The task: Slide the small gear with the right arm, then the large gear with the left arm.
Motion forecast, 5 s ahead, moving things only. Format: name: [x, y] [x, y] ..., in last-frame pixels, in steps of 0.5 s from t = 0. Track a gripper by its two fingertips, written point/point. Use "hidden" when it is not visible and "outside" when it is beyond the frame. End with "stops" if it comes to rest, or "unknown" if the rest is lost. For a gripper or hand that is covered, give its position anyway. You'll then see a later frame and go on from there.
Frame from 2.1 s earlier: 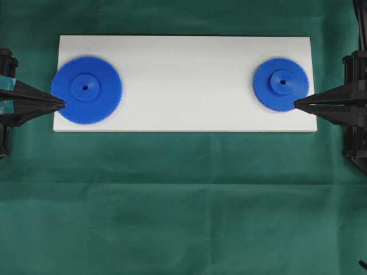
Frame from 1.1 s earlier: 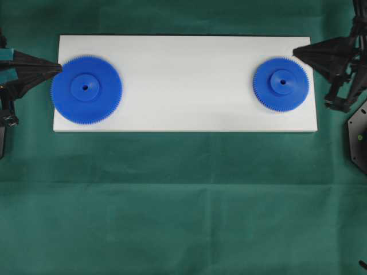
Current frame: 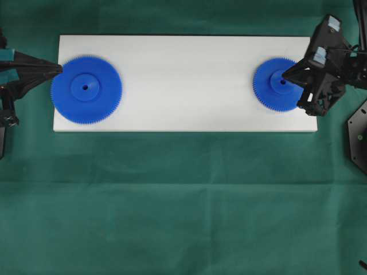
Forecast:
small blue gear: [281, 84] [280, 84] [280, 83] [280, 83] [280, 83] [259, 80] [213, 78] [166, 80] [143, 83] [139, 85] [139, 85]
large blue gear: [87, 89] [87, 89] [87, 89] [87, 89] [87, 89] [87, 89] [87, 89] [83, 90] [77, 92] stops
robot's left gripper: [56, 64]/[56, 64] [57, 66]/[57, 66] [57, 66]/[57, 66] [57, 67]/[57, 67] [57, 68]/[57, 68] [58, 69]/[58, 69] [58, 69]/[58, 69] [58, 71]/[58, 71] stops
robot's right gripper: [283, 84]/[291, 69] [279, 86]/[288, 72] [279, 87]/[288, 73] [281, 88]/[290, 74] [280, 87]/[289, 73] [270, 85]/[279, 71] [215, 87]/[222, 72] [149, 89]/[154, 72] [140, 91]/[144, 74] stops

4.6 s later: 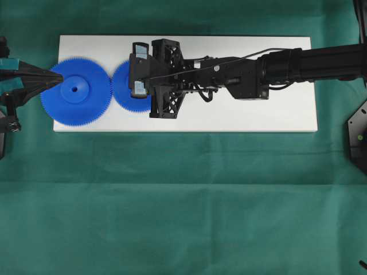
small blue gear: [139, 85] [139, 85] [160, 89] [242, 82] [287, 92] [290, 92] [296, 91] stops
robot's left gripper: [58, 74]/[58, 74] [58, 74]/[58, 74] [58, 75]/[58, 75] [53, 74]/[53, 74] [53, 74]/[53, 74] [53, 74]/[53, 74] [53, 74]/[53, 74] [53, 74]/[53, 74] [56, 70]/[56, 70] [75, 77]/[75, 77] [79, 85]/[79, 85]
robot's right gripper: [140, 94]/[143, 76] [140, 94]/[142, 76] [168, 97]/[171, 80] [248, 93]/[258, 79] [293, 100]/[305, 89] [295, 99]/[307, 88] [294, 82]/[305, 69] [296, 72]/[303, 55] [301, 75]/[308, 57] stops

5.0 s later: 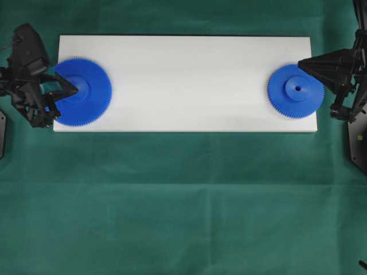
small blue gear: [296, 91] [296, 91] [296, 91] [296, 91] [296, 91] [298, 91] [309, 93] stops
large blue gear: [76, 92] [76, 92] [79, 91] [98, 86] [144, 80] [224, 82] [250, 87] [250, 87] [246, 88] [194, 87] [127, 87]
robot's left gripper: [79, 85]/[79, 85] [78, 80]/[78, 80] [80, 84]/[80, 84] [84, 83]/[84, 83] [152, 74]/[152, 74] [241, 81]/[241, 81] [257, 85]/[257, 85] [257, 85]/[257, 85] [252, 86]/[252, 86] [196, 85]/[196, 85] [117, 85]/[117, 85]
robot's right gripper: [301, 75]/[308, 58] [301, 75]/[308, 58] [301, 77]/[308, 59] [301, 77]/[308, 60] [301, 77]/[308, 60] [300, 79]/[307, 62] [301, 83]/[307, 65] stops

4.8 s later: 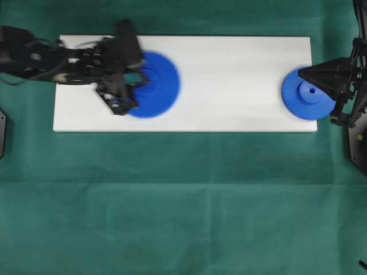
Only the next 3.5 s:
large blue gear: [145, 84] [94, 92] [85, 92] stops
robot's left gripper: [143, 83]/[143, 83] [89, 89]/[89, 89] [80, 88]/[80, 88] [80, 87]/[80, 87] [86, 74]/[86, 74] [88, 65]/[88, 65] [87, 69]/[87, 69] [88, 87]/[88, 87]
robot's right gripper: [301, 84]/[307, 66] [301, 84]/[307, 67] [300, 84]/[307, 67] [300, 84]/[307, 67] [300, 84]/[307, 67] [300, 84]/[307, 67] [300, 85]/[306, 67] [297, 98]/[301, 79]

